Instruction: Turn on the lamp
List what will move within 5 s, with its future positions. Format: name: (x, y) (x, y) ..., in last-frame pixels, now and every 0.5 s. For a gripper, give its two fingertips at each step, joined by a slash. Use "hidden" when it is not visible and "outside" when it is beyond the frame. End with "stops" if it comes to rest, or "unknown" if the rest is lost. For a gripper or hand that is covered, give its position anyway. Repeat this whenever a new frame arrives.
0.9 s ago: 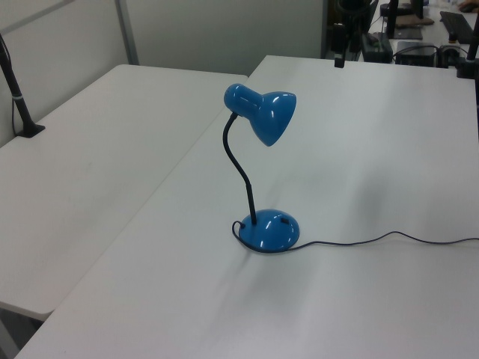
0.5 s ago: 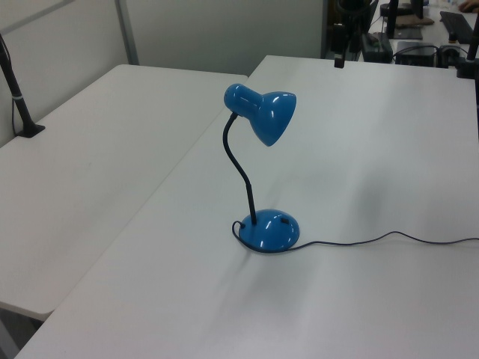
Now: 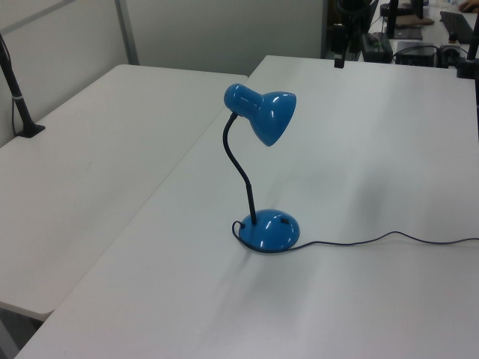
gripper: (353, 53)/(340, 67) (353, 53)/(340, 67) (358, 61)/(362, 76) (361, 96)/(370, 108) (336, 157)/(337, 157) (315, 198)/(315, 198) (308, 214)/(308, 214) (299, 216)/(299, 216) (295, 218)/(295, 218) (290, 216)/(290, 216) (285, 217)/(284, 217)

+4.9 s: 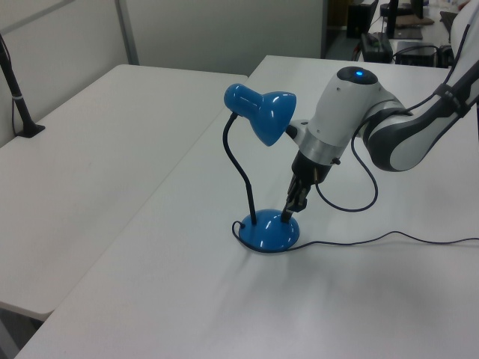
gripper: (285, 216)/(285, 217) (281, 218)/(281, 218) (281, 219)/(281, 219) (280, 219)/(280, 219) (279, 219)/(279, 219) (302, 216)/(301, 217) (343, 185)/(344, 206) (372, 134)/(370, 163) (371, 77)/(359, 95) (366, 37)/(350, 49) (364, 32)/(348, 43)

